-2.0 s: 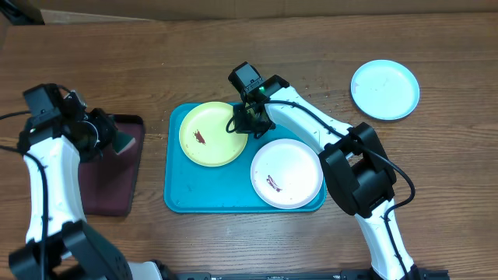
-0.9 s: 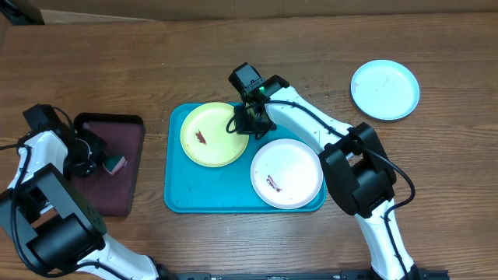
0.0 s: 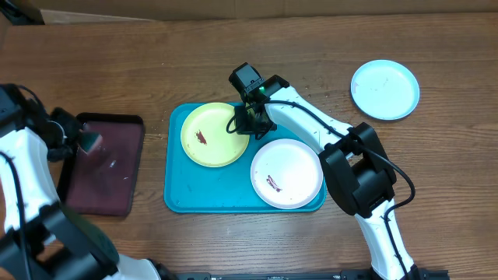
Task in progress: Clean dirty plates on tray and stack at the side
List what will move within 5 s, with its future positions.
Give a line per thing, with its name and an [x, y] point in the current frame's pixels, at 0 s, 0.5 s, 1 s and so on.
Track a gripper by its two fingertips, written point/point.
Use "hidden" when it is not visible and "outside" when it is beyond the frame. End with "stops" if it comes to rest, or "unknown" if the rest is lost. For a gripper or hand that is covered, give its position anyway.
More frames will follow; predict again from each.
green and pink sponge: [86, 141] [103, 156] [104, 156] [134, 116] [206, 110] [221, 127] [201, 136] [209, 114] [220, 134] [195, 131] [159, 134]
yellow plate: [215, 135] [215, 135] [215, 135] [217, 133] [217, 132] [217, 132] [217, 133] [217, 131] [217, 131] [218, 130] [218, 125]
robot's left gripper: [76, 133]/[76, 133] [104, 160]/[104, 160] [89, 144]/[89, 144] [121, 101]/[121, 101] [212, 102]/[212, 102] [220, 119]/[220, 119] [194, 130]/[194, 130] [203, 98]/[203, 98] [221, 133]/[221, 133] [182, 139]/[182, 139] [145, 100]/[145, 100]

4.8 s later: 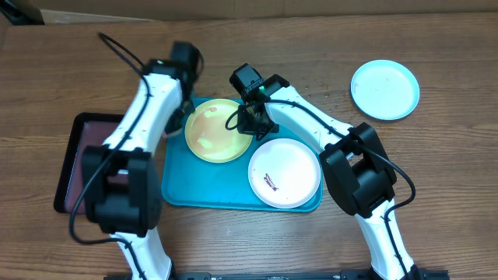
green and pink sponge: [174, 124] [135, 149] [104, 168] stops
yellow plate: [219, 130] [217, 117] [214, 104] [209, 91] [226, 78] [310, 66] [381, 70] [396, 79] [384, 89] stops
robot's left gripper: [163, 114]/[163, 114] [110, 133]/[110, 132] [95, 166]/[95, 166] stops
robot's right gripper: [254, 130]/[254, 130] [258, 106]/[258, 106] [236, 88]/[236, 88] [218, 80]/[218, 80] [242, 69]/[242, 69] [337, 70]/[337, 70] [435, 91]/[435, 91] [408, 96]/[425, 113] [322, 108]/[348, 110] [296, 146]/[318, 135] [297, 152]/[316, 143]

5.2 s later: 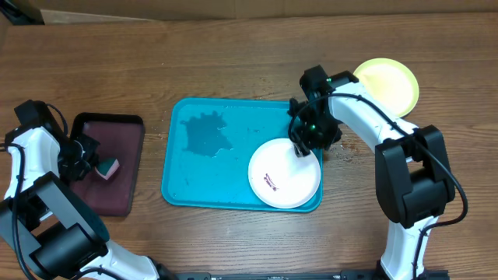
green and pink sponge: [103, 166] [104, 165] [112, 156] [148, 126] [204, 115] [225, 132] [227, 144] [210, 149] [210, 119] [234, 141] [205, 152]
pinkish white plate: [284, 173] [278, 170] [249, 152] [238, 134] [235, 138] [230, 143] [227, 145] [224, 146] [226, 146] [227, 145] [222, 148]
robot's left gripper: [96, 163]/[96, 162] [96, 162]/[96, 162] [108, 151]/[108, 150] [138, 112]/[138, 112] [213, 106]/[213, 106] [231, 120]/[231, 120] [233, 139]/[233, 139] [194, 146]/[194, 146] [200, 113]/[201, 113] [239, 134]/[240, 134] [196, 146]/[196, 146]
robot's right gripper: [299, 157]/[317, 148] [300, 156]/[302, 155] [276, 139]/[276, 139] [272, 129]/[272, 129] [266, 140]/[267, 140] [262, 141]/[262, 141] stops

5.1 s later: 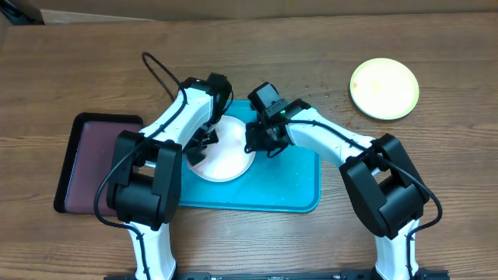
green and pink sponge: [196, 152] [152, 131] [136, 144] [120, 158] [107, 169] [105, 169] stops
pinkish white plate: [220, 149] [226, 140] [229, 123] [231, 106] [235, 92] [246, 89] [258, 86] [380, 61] [387, 86] stops
robot's left gripper: [186, 150]/[186, 150] [135, 126]/[136, 126] [101, 153]/[101, 153] [100, 169]/[101, 166] [99, 167]/[102, 162] [72, 161]/[90, 126] stops
robot's right gripper: [257, 144]/[257, 144] [260, 134]/[260, 134] [259, 97]/[259, 97] [251, 84]/[251, 84] [255, 81]/[255, 81] [255, 83]/[255, 83] [301, 83]/[301, 83] [415, 81]/[415, 81] [418, 91]/[429, 100] [378, 94]/[392, 107] [341, 125]/[373, 136]

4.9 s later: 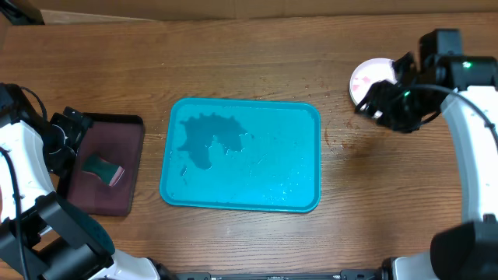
robot's left gripper: [73, 162]/[91, 127] [73, 162]/[91, 127] [73, 162]/[91, 127] [73, 162]/[91, 127] [73, 162]/[91, 126] [73, 162]/[91, 126] [73, 162]/[91, 126] [73, 162]/[91, 126] [73, 162]/[91, 126] [73, 162]/[91, 126] [85, 177]/[104, 142]
robot's right gripper: [355, 114]/[375, 123] [314, 162]/[354, 166] [319, 162]/[361, 165] [329, 138]/[372, 137] [345, 157]/[387, 145] [352, 161]/[392, 152] [361, 158]/[402, 151] [365, 159]/[408, 154] [368, 158]/[412, 155] stops

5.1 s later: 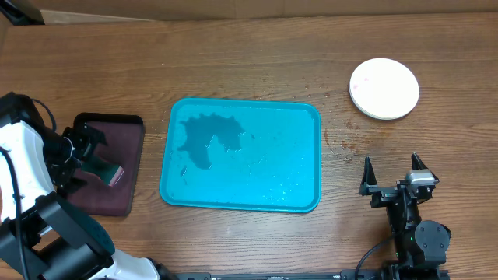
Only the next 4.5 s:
robot's left gripper: [88, 181]/[107, 145] [106, 156]/[134, 129] [142, 152]/[178, 146] [142, 164]/[181, 162] [151, 161]/[192, 167] [146, 163]/[188, 166] stops

